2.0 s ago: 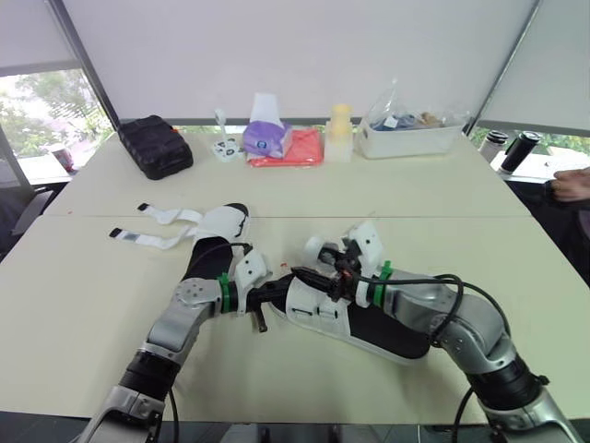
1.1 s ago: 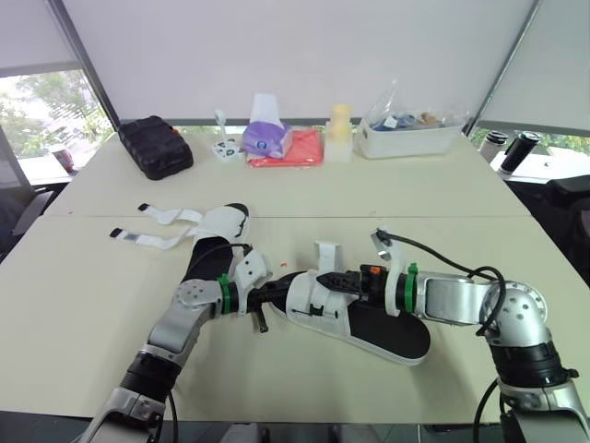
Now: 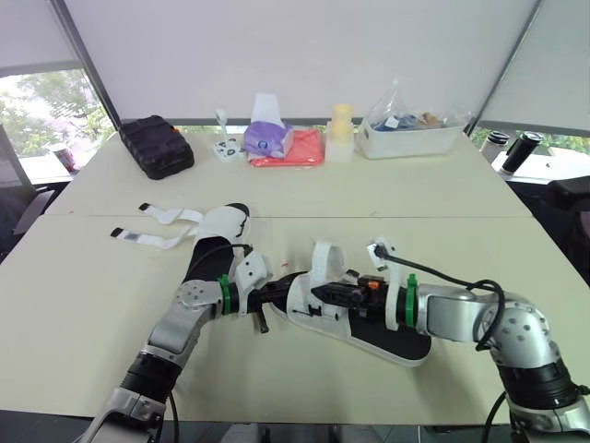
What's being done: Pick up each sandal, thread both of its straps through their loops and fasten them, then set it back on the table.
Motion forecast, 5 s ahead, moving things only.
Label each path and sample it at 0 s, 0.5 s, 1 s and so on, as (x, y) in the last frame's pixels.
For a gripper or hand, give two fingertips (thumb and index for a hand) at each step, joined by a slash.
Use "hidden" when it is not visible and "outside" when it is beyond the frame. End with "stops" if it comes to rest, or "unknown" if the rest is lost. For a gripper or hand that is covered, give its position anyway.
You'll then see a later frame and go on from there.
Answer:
right gripper: (310, 291)/(313, 288) (294, 268)/(298, 266) (302, 287)/(306, 285) (300, 292)/(304, 290) (296, 292)/(300, 290) (298, 295)/(302, 293) (301, 288)/(304, 286) (301, 293)/(305, 291) (303, 300)/(307, 297) (295, 307)/(309, 295) (286, 315)/(312, 293)
human hand: outside outside outside outside outside outside (572, 202)/(575, 212) (550, 229)/(558, 246) (543, 223)/(553, 240) stops

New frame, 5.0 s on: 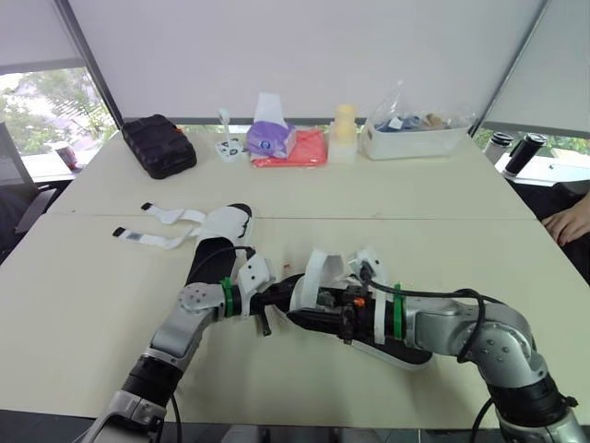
left gripper: (311, 289)/(311, 294) (311, 289)/(311, 294) (311, 289)/(311, 294) (311, 289)/(311, 294) (311, 289)/(311, 294) (311, 289)/(311, 294) (311, 289)/(311, 295) (311, 290)/(311, 296) (312, 291)/(312, 296) (312, 291)/(312, 296) (309, 305)/(308, 311)
right gripper: (286, 315)/(312, 293) (296, 301)/(308, 292) (300, 296)/(304, 294) (300, 290)/(305, 288) (303, 287)/(308, 285) (296, 299)/(310, 292) (283, 293)/(307, 283) (289, 296)/(302, 292) (297, 303)/(301, 300) (328, 327)/(341, 314) (318, 352)/(334, 336)

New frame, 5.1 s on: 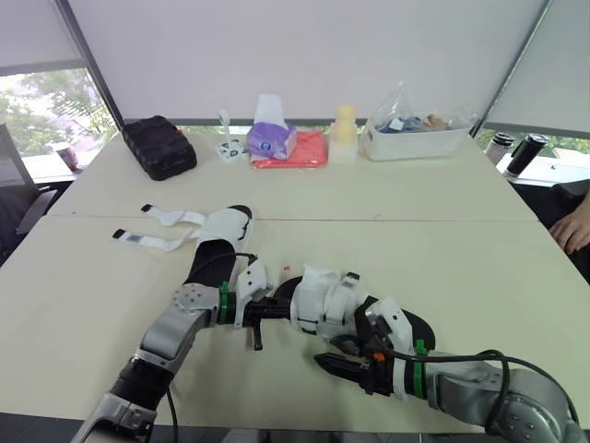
white and black sandal: (351, 316) (351, 312) (352, 311) (353, 317) (357, 327) (361, 336) stops
right gripper: (313, 357)/(330, 341) (305, 346)/(318, 334) (305, 347)/(309, 341) (315, 379)/(318, 374) (306, 337)/(310, 334) (305, 299)/(307, 295) (328, 277)/(331, 262) (333, 260)/(355, 244) (308, 277)/(324, 262) (315, 268)/(319, 264) (335, 272)/(340, 267)
human hand: (550, 231)/(559, 248) (550, 232)/(563, 252) (560, 244)/(572, 263) (554, 234)/(575, 263) outside outside outside outside outside outside outside

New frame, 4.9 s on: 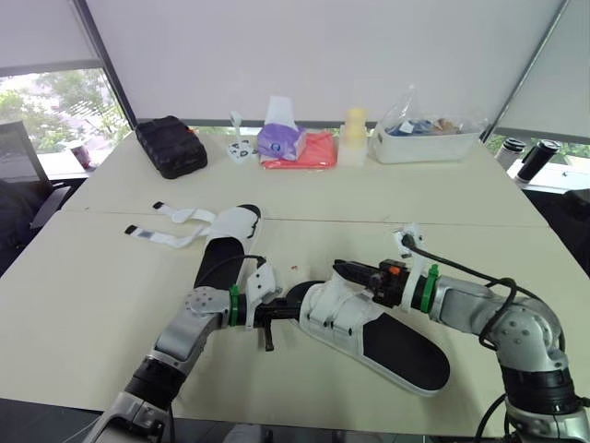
white and black sandal: (364, 334) (360, 332) (356, 331) (352, 330) (350, 331) (376, 286) (423, 227) (437, 237) stops
left gripper: (319, 309)/(318, 315) (311, 306)/(310, 312) (303, 304)/(302, 309) (287, 298)/(286, 303) (270, 295)/(269, 299) (279, 286)/(277, 289) (290, 266)/(288, 270) (287, 273)/(285, 277) (271, 265)/(272, 271) (240, 241)/(245, 251) (209, 216)/(219, 232)
right gripper: (332, 267)/(336, 262) (350, 291)/(357, 287) (368, 315)/(379, 313) (362, 326)/(373, 328) (330, 315)/(337, 321) (353, 255)/(356, 262) (413, 186)/(412, 196) (436, 207)/(431, 216) (424, 230)/(421, 234) (377, 253)/(383, 243) (330, 276)/(345, 253)

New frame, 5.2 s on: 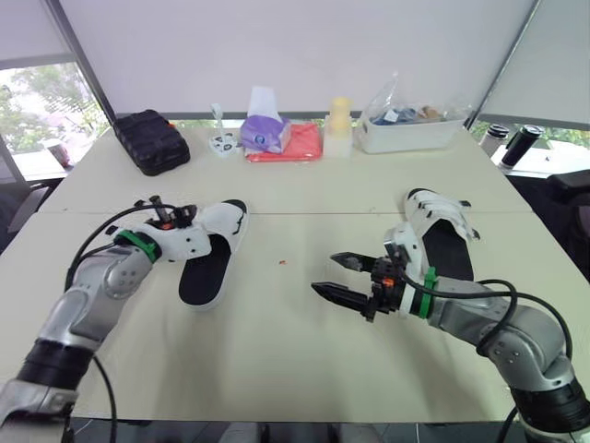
white and black sandal: (212, 251) (212, 251) (212, 251) (211, 248) (210, 245) (216, 246) (242, 264) (247, 287) (251, 290) stops
left gripper: (196, 207)/(208, 224) (201, 197)/(214, 221) (206, 187)/(219, 219) (211, 195)/(219, 218) (215, 203)/(219, 217) (228, 213)/(229, 221) (271, 248)/(265, 254) (271, 284)/(264, 287) (276, 277)/(267, 281) (256, 263)/(248, 269) (216, 218)/(216, 224)
right gripper: (311, 285)/(330, 257) (311, 282)/(332, 256) (312, 278)/(335, 256) (311, 277)/(335, 256) (310, 276)/(335, 256) (319, 270)/(345, 252) (354, 256)/(380, 242) (353, 263)/(380, 251) (349, 264)/(376, 253) (344, 264)/(370, 253) (335, 257)/(359, 246)
human hand: outside outside outside outside outside (583, 236)/(588, 253) (579, 240)/(586, 259) (581, 242)/(588, 260) (580, 242)/(588, 260) (580, 242)/(587, 260) (574, 245)/(584, 266)

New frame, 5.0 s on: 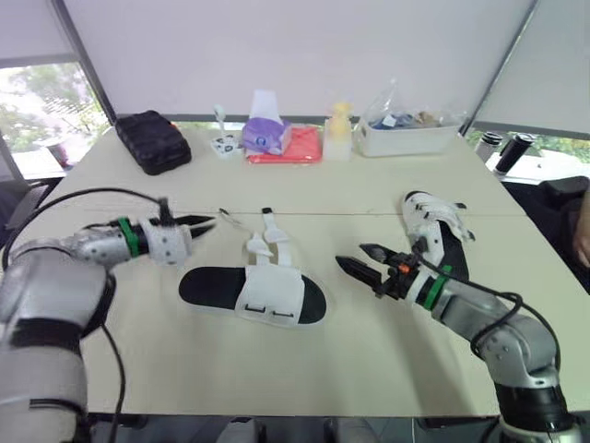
white and black sandal: (439, 238) (422, 234) (432, 236) (436, 237) (437, 238) (434, 237) (430, 236) (424, 236) (426, 236) stops
left gripper: (216, 218)/(216, 224) (228, 257)/(226, 259) (223, 209)/(225, 213) (227, 160)/(230, 163) (222, 145)/(225, 147) (203, 179)/(206, 181) (184, 209)/(187, 211) (161, 222)/(165, 224) (164, 209)/(168, 210) (167, 195)/(170, 197) (169, 185)/(172, 186)
right gripper: (335, 257)/(359, 246) (321, 221)/(337, 214) (325, 284)/(329, 278) (326, 280)/(330, 276) (327, 279)/(330, 276) (327, 283)/(330, 280) (327, 285)/(329, 283) (323, 286)/(325, 283) (319, 284)/(322, 281) (316, 282)/(320, 279) (313, 281)/(317, 278)
human hand: (574, 245)/(584, 266) (558, 236)/(572, 254) (571, 242)/(582, 259) (576, 242)/(585, 259) (578, 242)/(586, 259) (573, 242)/(583, 259) (568, 241)/(580, 259) (564, 237)/(577, 256) (566, 238)/(579, 256) stops

